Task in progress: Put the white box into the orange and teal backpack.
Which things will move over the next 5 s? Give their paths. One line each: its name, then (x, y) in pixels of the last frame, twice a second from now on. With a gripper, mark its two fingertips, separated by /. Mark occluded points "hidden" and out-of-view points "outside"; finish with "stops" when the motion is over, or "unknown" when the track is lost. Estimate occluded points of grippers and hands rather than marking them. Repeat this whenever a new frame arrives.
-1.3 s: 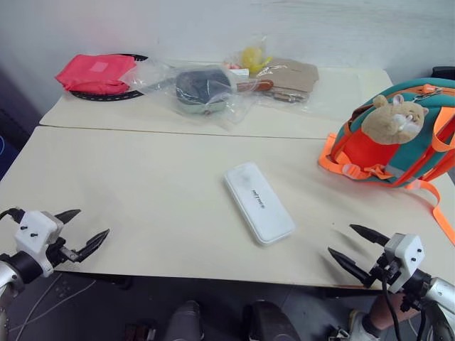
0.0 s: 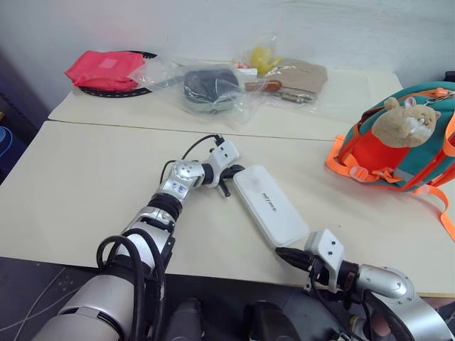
white box: (271, 207) (284, 202) (287, 201) (271, 195) (257, 199) (254, 200) (254, 199) (257, 203) (213, 183) (196, 188) (175, 183)
orange and teal backpack: (407, 139) (407, 139) (407, 139) (406, 138) (404, 136) (403, 136) (403, 136) (403, 136) (403, 136) (400, 133) (383, 134)
plush hamster keychain: (405, 124) (408, 125) (406, 124) (401, 122) (397, 121) (396, 121) (396, 121) (399, 122) (396, 121) (380, 108) (340, 108)
left gripper: (245, 169)/(244, 167) (233, 182)/(232, 180) (239, 168)/(238, 166) (232, 172)/(230, 170) (214, 197)/(212, 194) (217, 193)/(211, 198) (230, 186)/(221, 198) (238, 193)/(230, 201) (196, 182)/(190, 190) (178, 189)/(173, 197) (158, 186)/(154, 194)
right gripper: (275, 251)/(277, 249) (309, 239)/(311, 236) (331, 225)/(333, 223) (312, 214)/(314, 212) (299, 210)/(300, 207) (297, 208)/(298, 206) (297, 207)/(299, 204) (302, 215)/(303, 212) (375, 224)/(402, 214) (366, 172)/(386, 166) (330, 146)/(345, 143)

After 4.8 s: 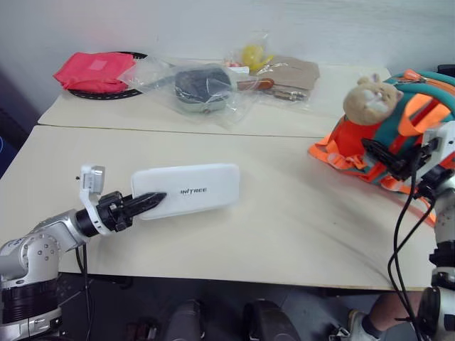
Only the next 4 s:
white box: (186, 191) (159, 170) (116, 148) (148, 134) (190, 155) hidden hidden hidden hidden
orange and teal backpack: (398, 131) (360, 139) (283, 170) (280, 167) (283, 163) (285, 161) (285, 158) (282, 155) (280, 151)
plush hamster keychain: (371, 101) (293, 119) (235, 179) (223, 169) (221, 157) (232, 158) (244, 167) (242, 164) (209, 136)
left gripper: (167, 193)/(163, 201) (144, 175)/(140, 183) (102, 158)/(99, 168) (127, 150)/(122, 155) (205, 163)/(199, 156) (233, 167)/(232, 152) (203, 188)/(205, 151) (242, 188)/(233, 142) (215, 148)/(200, 125)
right gripper: (361, 140)/(377, 137) (283, 156)/(297, 151) (269, 217)/(279, 203) (257, 211)/(268, 199) (261, 205)/(271, 193) (264, 201)/(274, 189) (265, 193)/(275, 182) (262, 189)/(273, 178) (259, 184)/(271, 174)

